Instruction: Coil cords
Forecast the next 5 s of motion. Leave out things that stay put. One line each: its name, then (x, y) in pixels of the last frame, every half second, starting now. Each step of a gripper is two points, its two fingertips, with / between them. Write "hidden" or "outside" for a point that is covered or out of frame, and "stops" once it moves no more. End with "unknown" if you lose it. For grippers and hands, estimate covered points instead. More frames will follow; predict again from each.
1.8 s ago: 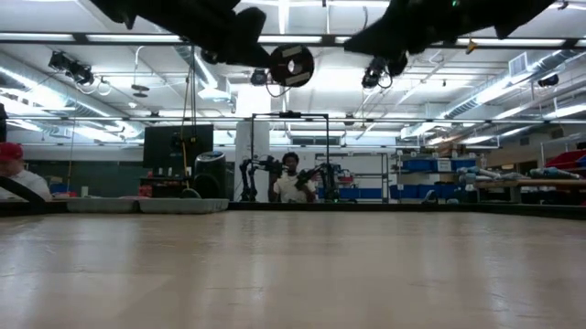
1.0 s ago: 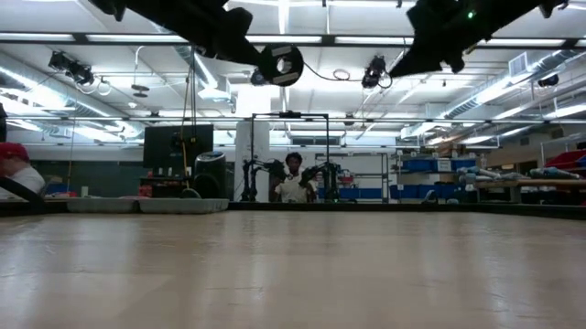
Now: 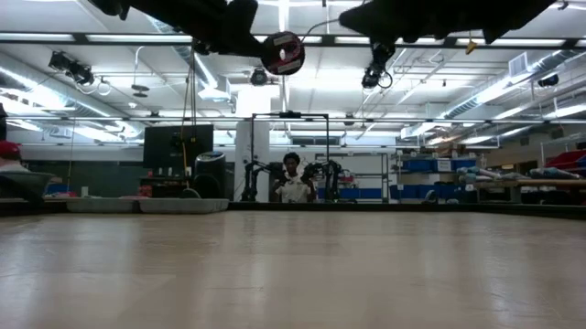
black wire spool: (283, 53) (281, 70) (281, 77) (286, 62) (297, 26) (284, 60) (261, 85) (261, 69) (278, 42) (294, 14) (296, 8)
red cord: (313, 30) (344, 75) (348, 67) (311, 11) (317, 78) (347, 70) (282, 48) (308, 23) (324, 68) (340, 112) (347, 124)
robot's left gripper: (269, 54)/(269, 54) (281, 42)/(281, 42) (265, 82)/(265, 82) (271, 63)/(271, 63) (284, 26)/(284, 26) (279, 56)/(279, 56) (244, 82)/(244, 82) (253, 62)/(253, 62) (273, 34)/(273, 34) (284, 13)/(284, 13) (287, 4)/(287, 4)
robot's right gripper: (339, 24)/(339, 24) (358, 126)/(358, 126) (379, 36)/(379, 36) outside (327, 82)/(327, 82) (382, 96)/(382, 96) outside outside (368, 19)/(368, 19) (360, 112)/(360, 112) (366, 86)/(366, 86)

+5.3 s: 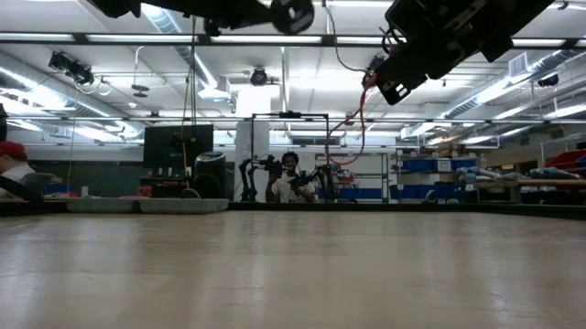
black wire spool: (292, 13) (293, 23) (294, 34) (295, 44) (289, 61) (284, 78) (287, 73) (285, 81) (277, 92) (268, 90) (280, 60)
red cord: (349, 119) (358, 123) (367, 128) (375, 133) (369, 82) (362, 32) (336, 24) (327, 29) (307, 44) (347, 158) (361, 215)
robot's left gripper: (278, 19)/(278, 19) (261, 37)/(261, 37) (267, 31)/(267, 31) (279, 48)/(279, 48) (277, 64)/(277, 64) (269, 78)/(269, 78) (268, 75)/(268, 75) (274, 80)/(274, 80) (261, 90)/(261, 90) (256, 90)/(256, 90) (270, 62)/(270, 62)
robot's right gripper: (377, 73)/(377, 73) (405, 31)/(405, 31) (387, 112)/(387, 112) (391, 138)/(391, 138) (395, 74)/(395, 74) (370, 7)/(370, 7) outside (354, 2)/(354, 3) outside outside outside/(370, 2)

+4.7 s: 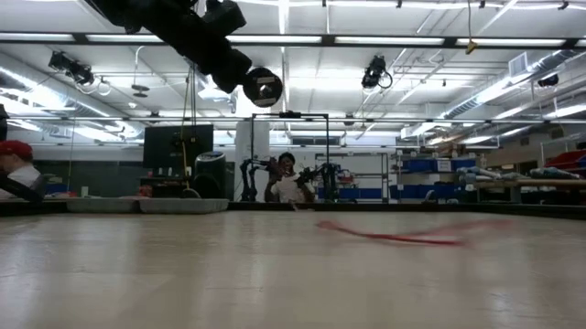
black wire spool: (263, 88) (291, 41) (299, 24) (302, 20) (302, 23) (303, 16) (304, 20) (303, 31) (289, 67) (283, 78) (288, 63)
red cord: (380, 227) (348, 207) (347, 203) (347, 201) (347, 202) (348, 204) (353, 195) (364, 182) (370, 160) (355, 156) (331, 168)
robot's left gripper: (251, 83)/(251, 83) (278, 43)/(278, 43) (291, 16)/(291, 16) (287, 33)/(287, 33) (287, 33)/(287, 33) (288, 30)/(288, 30) (291, 28)/(291, 28) (289, 38)/(289, 38) (280, 67)/(280, 67) (258, 89)/(258, 89) (275, 65)/(275, 65)
robot's right gripper: outside (358, 17)/(361, 28) (331, 51)/(336, 60) (303, 55)/(307, 61) (298, 79)/(300, 82) (302, 96)/(302, 96) (323, 134)/(323, 134) (361, 113)/(361, 113) (387, 71)/(387, 71) outside (329, 51)/(329, 51)

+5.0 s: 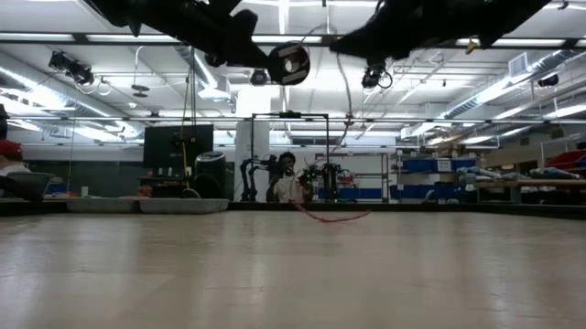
black wire spool: (288, 63) (292, 52) (295, 10) (300, 24) (296, 40) (278, 61) (260, 81) (262, 72) (266, 68) (284, 44) (296, 30)
red cord: (331, 168) (323, 179) (322, 181) (339, 172) (357, 162) (376, 152) (396, 143) (436, 152) (445, 179) (394, 200) (363, 212)
robot's left gripper: (275, 65)/(275, 65) (279, 56)/(279, 56) (282, 14)/(282, 14) outside (276, 75)/(276, 75) (251, 88)/(251, 88) (248, 77)/(248, 77) (250, 68)/(250, 68) (254, 64)/(254, 64) (276, 44)/(276, 44) (284, 34)/(284, 34)
robot's right gripper: (329, 51)/(329, 51) (304, 98)/(304, 98) (304, 115)/(304, 115) (339, 132)/(339, 132) (379, 82)/(379, 82) (369, 34)/(369, 34) outside outside outside (354, 47)/(354, 55) (329, 52)/(334, 55)

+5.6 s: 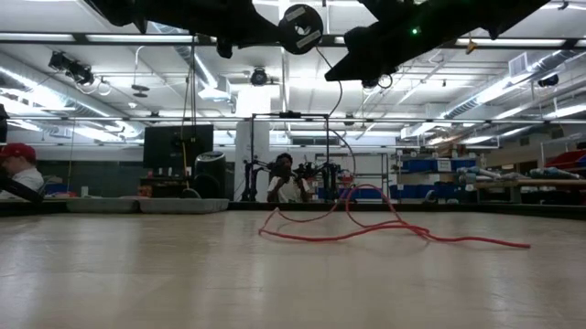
black wire spool: (300, 29) (299, 37) (296, 50) (287, 74) (291, 60) (294, 52) (290, 66) (277, 74) (279, 58) (290, 31) (281, 69)
red cord: (364, 212) (366, 211) (366, 209) (364, 202) (365, 201) (366, 208) (369, 205) (375, 193) (379, 193) (381, 203) (374, 197)
robot's left gripper: (286, 36)/(286, 36) (286, 39)/(286, 39) (283, 52)/(283, 52) (272, 76)/(272, 76) (277, 61)/(277, 61) (282, 50)/(282, 50) (277, 68)/(277, 68) (254, 87)/(254, 87) (264, 55)/(264, 55) (277, 37)/(277, 37) (267, 68)/(267, 68)
robot's right gripper: (326, 77)/(332, 75) (329, 84)/(330, 84) (346, 74)/(346, 74) (328, 29)/(328, 29) (312, 22)/(312, 22) (313, 109)/(313, 109) (369, 88)/(369, 88) outside outside (360, 106)/(360, 106) (398, 59)/(398, 59)

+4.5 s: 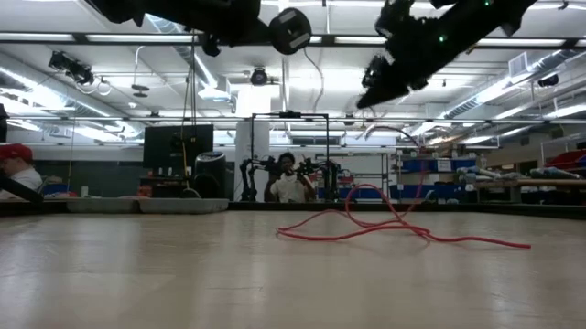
black wire spool: (290, 31) (281, 69) (266, 88) (274, 48) (276, 36) (277, 36) (282, 37) (288, 37) (294, 37) stops
red cord: (381, 203) (374, 197) (379, 186) (379, 185) (381, 194) (360, 204) (355, 206) stops
robot's left gripper: (277, 37)/(277, 37) (267, 68)/(267, 68) (253, 81)/(253, 81) (261, 48)/(261, 48) (263, 38)/(263, 38) (264, 39)/(264, 39) (278, 36)/(278, 36) stops
robot's right gripper: (360, 106)/(360, 106) (398, 59)/(398, 59) outside outside (367, 39)/(365, 41) (368, 48)/(364, 56) (342, 3)/(341, 12) (318, 16)/(318, 22) (318, 5)/(317, 10) (305, 5)/(306, 10) (278, 14)/(282, 21)

